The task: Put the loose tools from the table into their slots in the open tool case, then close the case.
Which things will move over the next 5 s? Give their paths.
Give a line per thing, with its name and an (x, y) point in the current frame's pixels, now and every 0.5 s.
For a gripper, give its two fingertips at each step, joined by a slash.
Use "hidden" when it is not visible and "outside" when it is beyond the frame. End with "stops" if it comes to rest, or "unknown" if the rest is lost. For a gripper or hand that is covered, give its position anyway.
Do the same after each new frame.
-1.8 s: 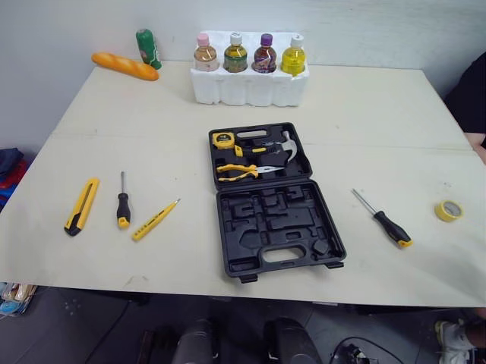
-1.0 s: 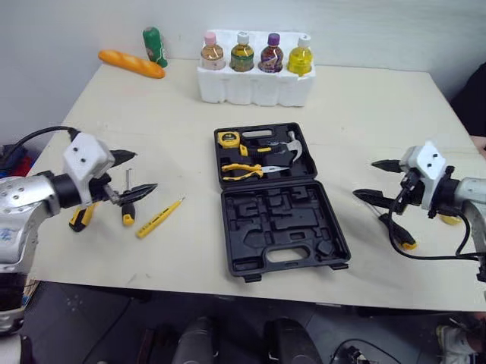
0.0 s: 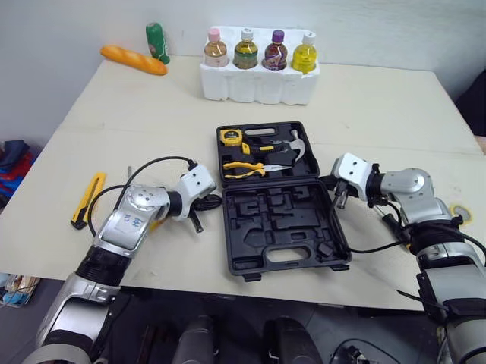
black tool case: (280, 199) (274, 209) (275, 214) (280, 218) (286, 221) (281, 220) (277, 221) (276, 221) (283, 222) stops
left gripper: (222, 199)/(222, 202) (224, 190)/(224, 194) (217, 186)/(217, 190) (204, 186)/(205, 189) (170, 177)/(169, 182) (2, 200)/(11, 208) outside (44, 198)/(46, 202) (102, 192)/(106, 196) (138, 192)/(142, 198) (142, 198)/(148, 202)
right gripper: (318, 178)/(318, 182) (320, 193)/(320, 197) (330, 196)/(330, 200) (344, 192)/(343, 195) (377, 184)/(373, 194) (484, 237)/(482, 238) outside (421, 166)/(393, 196) (354, 173)/(341, 213) (313, 173)/(306, 221) (307, 178)/(300, 226)

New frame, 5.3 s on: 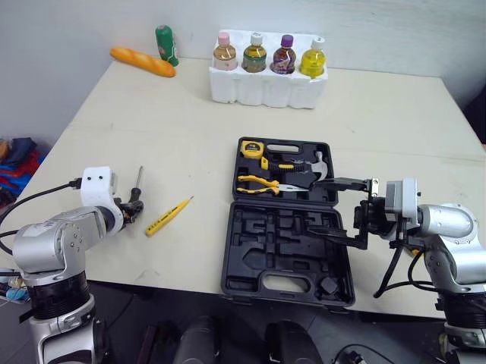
small black and yellow screwdriver: (135, 197) (132, 158) (196, 179) (276, 216) (278, 211) (279, 214) (278, 215) (276, 215) (275, 215) (276, 215) (277, 219)
large black and yellow screwdriver: (399, 228) (401, 230) (404, 231) (407, 234) stops
left gripper: (134, 202)/(143, 206) (130, 162)/(138, 170) (192, 180)/(196, 188) (271, 212)/(270, 220) (272, 207)/(271, 216) (274, 209)/(272, 219) (282, 197)/(280, 208) (291, 180)/(291, 192) (296, 175)/(297, 186) (286, 209)/(286, 212) (282, 213)/(282, 217)
right gripper: (312, 184)/(306, 230) (327, 183)/(319, 227) (346, 193)/(333, 235) (364, 205)/(349, 245) (368, 212)/(351, 253) (369, 213)/(350, 253) (373, 212)/(352, 251) (377, 212)/(355, 250) (381, 211)/(358, 249) (382, 210)/(360, 248) (385, 207)/(360, 243)

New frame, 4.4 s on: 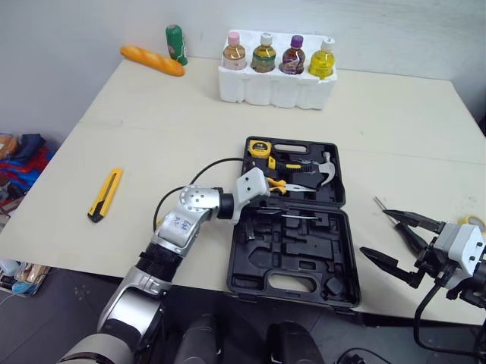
small black and yellow screwdriver: (276, 215) (277, 218) (278, 222) (277, 222) (274, 222) (272, 221) (269, 220) (266, 219) (264, 218) (270, 217) (271, 217)
large black and yellow screwdriver: (407, 233) (406, 235) (406, 238) (406, 238) (406, 236) (406, 235) (403, 232) (399, 229) (397, 228) (403, 230) (391, 226)
yellow voltage tester pen: (173, 215) hidden hidden hidden hidden (172, 221) (169, 222) (166, 223) (164, 222) (170, 219) (171, 218)
left gripper: (287, 209)/(287, 212) (283, 213)/(283, 216) (278, 217)/(278, 220) (234, 210)/(240, 218) (164, 196)/(180, 211) (94, 183)/(119, 205) (77, 180)/(91, 193) (91, 180)/(93, 188) (176, 183)/(180, 215) (224, 192)/(225, 235) (233, 189)/(235, 234)
right gripper: (382, 211)/(360, 249) (384, 208)/(360, 244) (387, 205)/(360, 239) outside outside outside outside outside (442, 227)/(411, 243) (421, 228)/(393, 242) (403, 224)/(382, 239)

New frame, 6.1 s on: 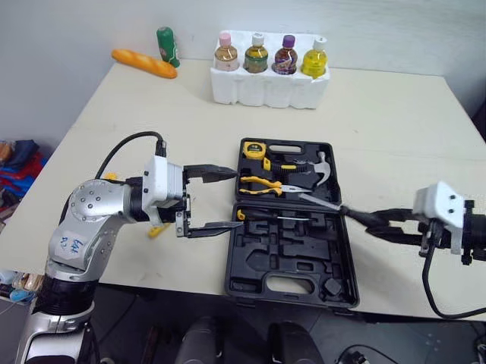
large black and yellow screwdriver: (355, 215) (335, 218) (315, 222) (300, 225) (306, 228) (304, 230) (304, 231) (303, 230) (302, 230) (301, 235) (302, 239)
left gripper: (238, 174)/(244, 224) (227, 188)/(231, 234) (215, 201)/(218, 245) (205, 211)/(208, 252) (202, 207)/(205, 248) (203, 209)/(206, 250) (205, 203)/(209, 244) (204, 202)/(208, 243) (202, 201)/(206, 241) (200, 202)/(206, 242) (192, 199)/(199, 239)
right gripper: (368, 214)/(364, 231) (347, 215)/(345, 230) (327, 217)/(325, 229) (312, 219)/(311, 229) (316, 222)/(316, 232) (316, 221)/(315, 238) (316, 198)/(311, 230) (300, 216)/(299, 227) (294, 223)/(294, 227) (293, 226)/(293, 231) (305, 227)/(305, 233)

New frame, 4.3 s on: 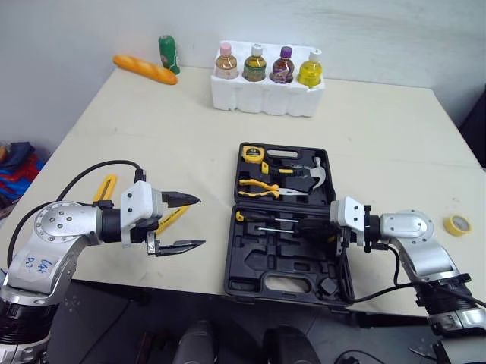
black tool case: (287, 225) (288, 230) (289, 230) (285, 226) (281, 225) (277, 224) (278, 224) stops
small black and yellow screwdriver: (269, 218) (270, 223) (269, 223) (265, 220) (262, 219) (259, 218) (260, 218) stops
yellow voltage tester pen: (169, 220) (172, 223) (171, 224) (166, 222) (163, 223) (159, 224) (160, 224) (161, 223) (163, 222) (173, 213) (212, 192)
left gripper: (201, 201)/(206, 241) (199, 203)/(205, 243) (169, 187)/(183, 224) (43, 191)/(79, 212) (10, 199)/(36, 208) (6, 206)/(14, 205) (71, 212)/(87, 219) (137, 217)/(160, 234) (152, 219)/(165, 229) (169, 212)/(176, 220) (207, 188)/(210, 201)
right gripper: (292, 224)/(292, 229) (294, 229)/(294, 233) (337, 220)/(336, 228) outside outside outside outside (317, 206)/(313, 259) (312, 214)/(311, 266) (322, 218)/(322, 268) (348, 215)/(346, 262)

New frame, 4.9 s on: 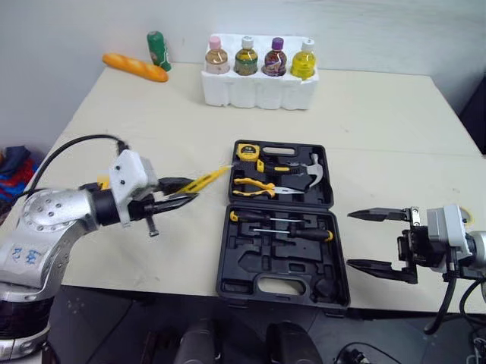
yellow voltage tester pen: (198, 184) (265, 221) (262, 236) (257, 237) (257, 238) (258, 240) (259, 241) (260, 243) stops
left gripper: (194, 181)/(199, 194) (257, 216)/(256, 227) (255, 232)/(253, 241) (251, 233)/(249, 242) (250, 232)/(249, 245) (254, 236)/(253, 247) (258, 241)/(257, 249) (262, 246)/(261, 251) (260, 223)/(259, 230) (257, 200)/(257, 208) (170, 165)/(185, 180)
right gripper: (347, 215)/(346, 262) (350, 215)/(347, 262) (356, 229)/(352, 273) (354, 228)/(349, 272) (349, 228)/(342, 271) (348, 227)/(340, 270) (349, 226)/(339, 268) (349, 224)/(338, 266) (364, 216)/(349, 256) (379, 208)/(360, 246) (416, 204)/(406, 230)

